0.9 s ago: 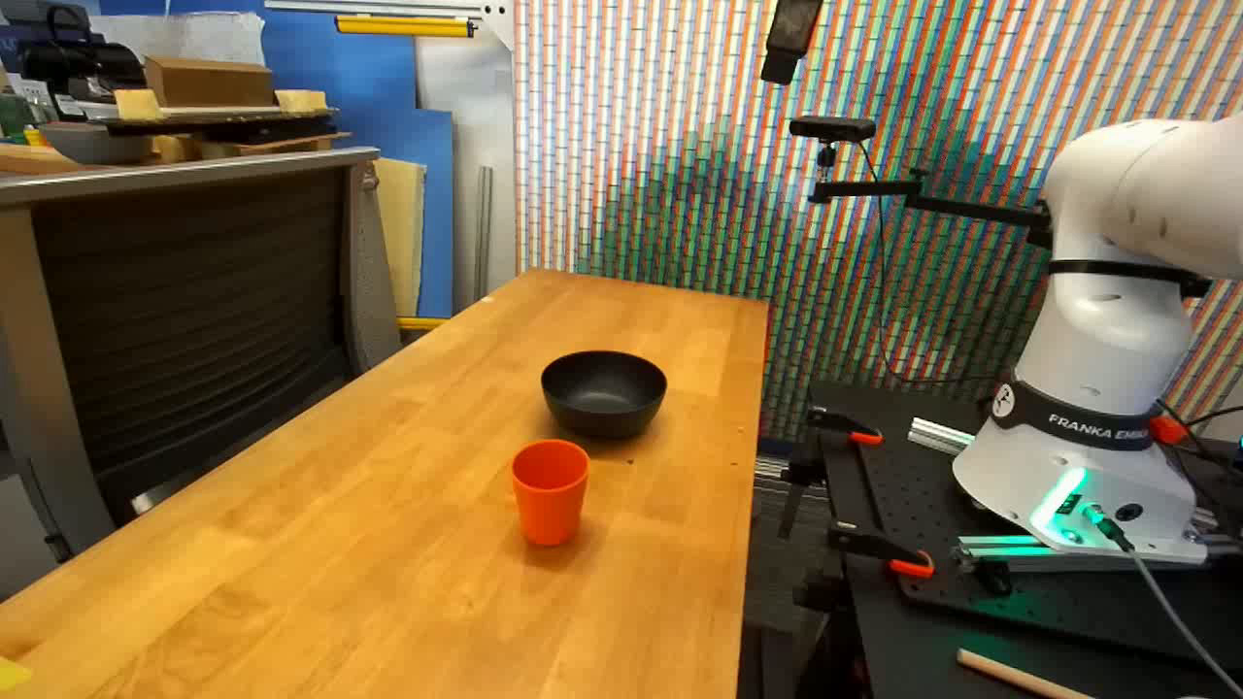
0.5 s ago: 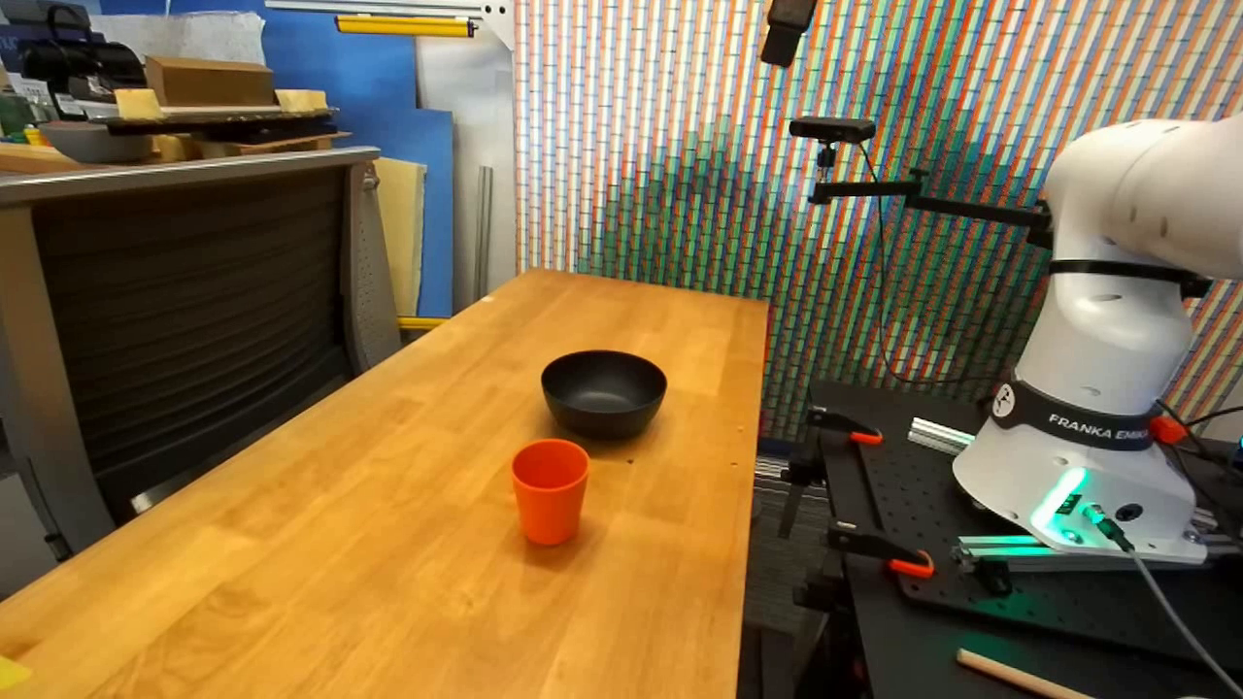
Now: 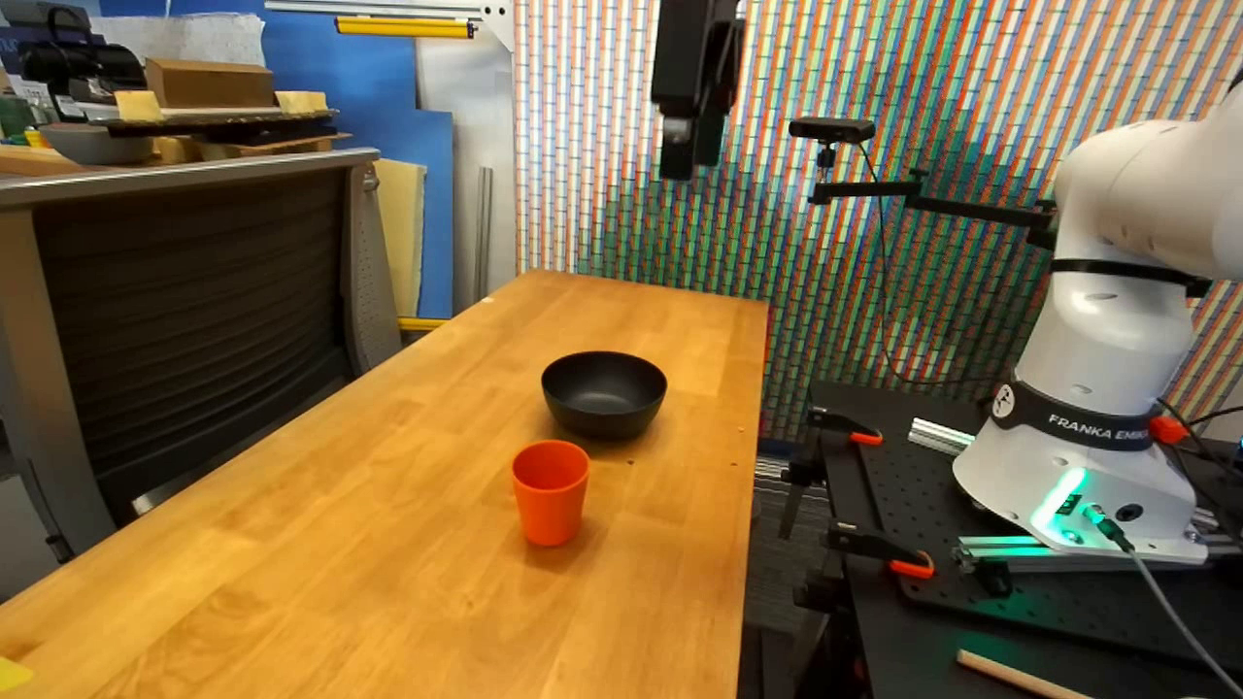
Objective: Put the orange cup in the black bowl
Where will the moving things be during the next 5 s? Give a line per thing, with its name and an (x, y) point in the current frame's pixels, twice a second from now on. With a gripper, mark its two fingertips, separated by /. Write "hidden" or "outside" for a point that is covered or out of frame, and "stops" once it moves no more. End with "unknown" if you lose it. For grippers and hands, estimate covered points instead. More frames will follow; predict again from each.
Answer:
orange cup: (550, 491) (550, 491) (550, 491) (550, 491) (550, 491) (559, 493) (559, 487) (563, 444) (598, 372) (630, 335) (635, 366)
gripper: (702, 163)/(676, 178) (613, 289)/(577, 325) (548, 393)/(504, 441) (551, 419)/(498, 462) (575, 456)/(523, 509) (594, 467)/(549, 518) (571, 488)/(555, 506) (549, 450)/(546, 453) (571, 337)/(567, 339) (614, 339)/(610, 342) (623, 373)/(619, 375)

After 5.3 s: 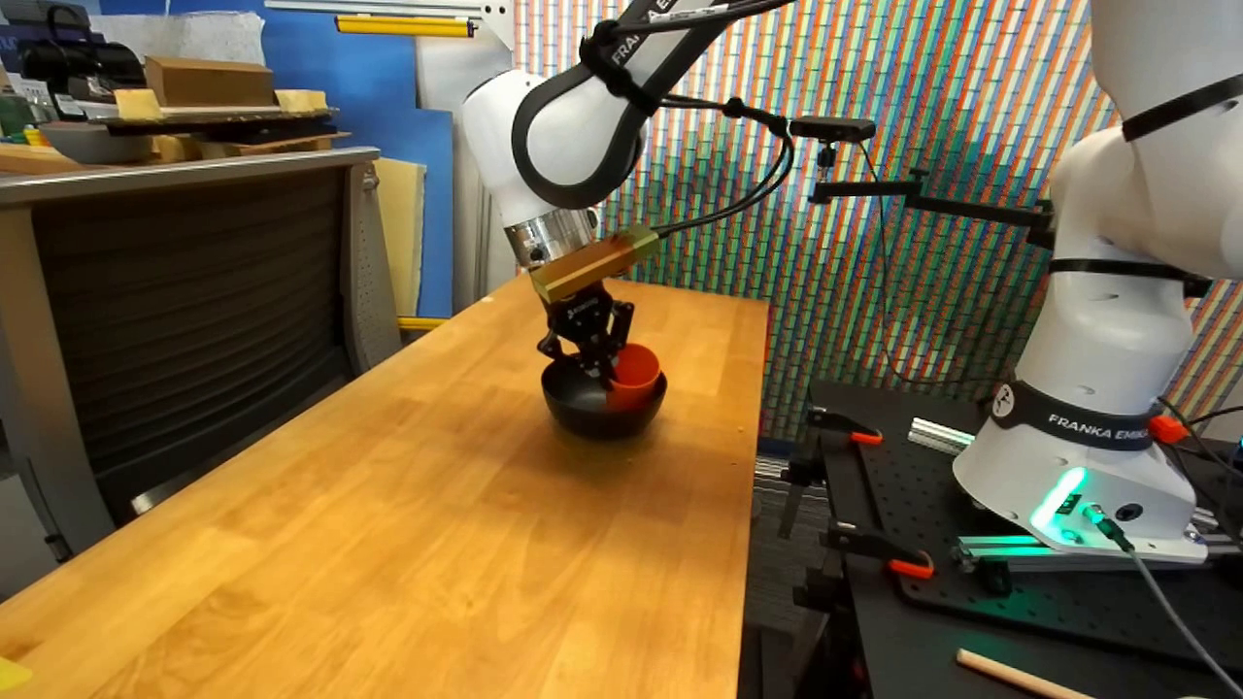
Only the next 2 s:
orange cup: (631, 379) (604, 388) (612, 384) stops
gripper: (613, 385)/(610, 387) (587, 396)/(562, 407) (582, 300)/(517, 326) (565, 225)/(505, 261) (495, 240)/(468, 280)

